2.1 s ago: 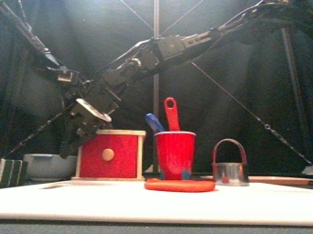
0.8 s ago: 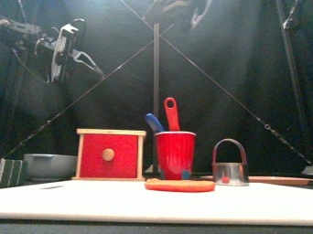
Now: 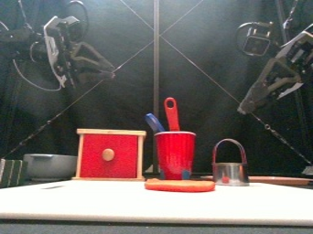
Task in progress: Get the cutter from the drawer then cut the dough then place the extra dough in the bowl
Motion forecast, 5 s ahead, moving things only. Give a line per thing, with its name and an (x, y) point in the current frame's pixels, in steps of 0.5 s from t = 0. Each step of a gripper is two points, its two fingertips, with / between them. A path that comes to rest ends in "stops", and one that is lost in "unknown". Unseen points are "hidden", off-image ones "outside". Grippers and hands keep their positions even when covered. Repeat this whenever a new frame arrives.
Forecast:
round metal cutter with handle: (230, 166) (230, 166) (230, 165) (218, 152) (191, 140) (178, 148) (175, 155) (176, 156) stops
left gripper: (115, 68)/(114, 77) (125, 78)/(124, 94) (126, 83)/(125, 98) (126, 83)/(125, 98) (124, 84)/(124, 99) (123, 85)/(122, 101) (122, 86)/(121, 101) (122, 88)/(122, 103) (123, 93)/(124, 107) (124, 98)/(126, 111) (130, 106)/(132, 117)
right gripper: (243, 113)/(239, 110) (240, 143)/(235, 140) (232, 153)/(228, 150) (219, 140)/(215, 137) (193, 127)/(190, 124) (179, 132)/(177, 129) (176, 138)/(174, 134) (182, 137)/(181, 134) (195, 133)/(195, 131) (208, 128)/(210, 127) (211, 128)/(214, 128)

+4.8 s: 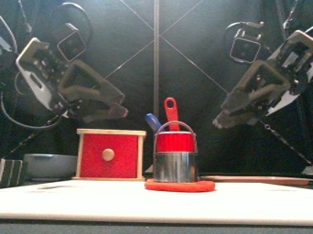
left gripper: (124, 101)/(127, 113) (138, 113)/(139, 123) (152, 125)/(151, 133) (161, 134)/(159, 140) (162, 138)/(161, 144) (165, 146)/(163, 150) (166, 148)/(164, 153) (167, 150)/(165, 154) (168, 152)/(165, 156) stops
right gripper: (215, 125)/(219, 126) (205, 133)/(209, 132) (195, 141)/(199, 139) (189, 146)/(192, 144) (187, 146)/(190, 145) (186, 150)/(188, 148) (184, 152)/(187, 150) (183, 153)/(186, 152) (183, 155)/(186, 153) stops

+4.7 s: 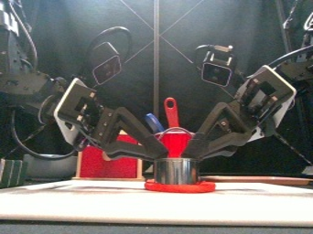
round metal cutter with handle: (177, 163) (177, 163) (177, 163) (177, 163) (177, 163) (177, 163) (177, 163) (177, 163) (177, 162) (176, 161) (172, 152)
flat orange-red dough: (180, 186) (180, 186) (180, 186) (180, 186) (180, 186) (180, 186) (180, 186) (180, 186) (180, 186) (180, 185) (179, 176)
left gripper: (168, 153)/(166, 157) (168, 153)/(166, 157) (169, 153)/(166, 157) (169, 153)/(166, 158) (162, 153)/(159, 158) (156, 153)/(152, 159) (155, 161)/(150, 167) (156, 172)/(152, 177) (155, 175)/(151, 180) (155, 177)/(151, 182) (155, 178)/(150, 183)
right gripper: (181, 156)/(184, 154) (181, 156)/(184, 154) (181, 156)/(184, 155) (181, 157)/(184, 155) (181, 157)/(184, 155) (181, 157)/(184, 155) (179, 156)/(182, 156) (177, 155)/(179, 156) (176, 156)/(179, 156) (175, 154)/(178, 155) (170, 143)/(173, 144)

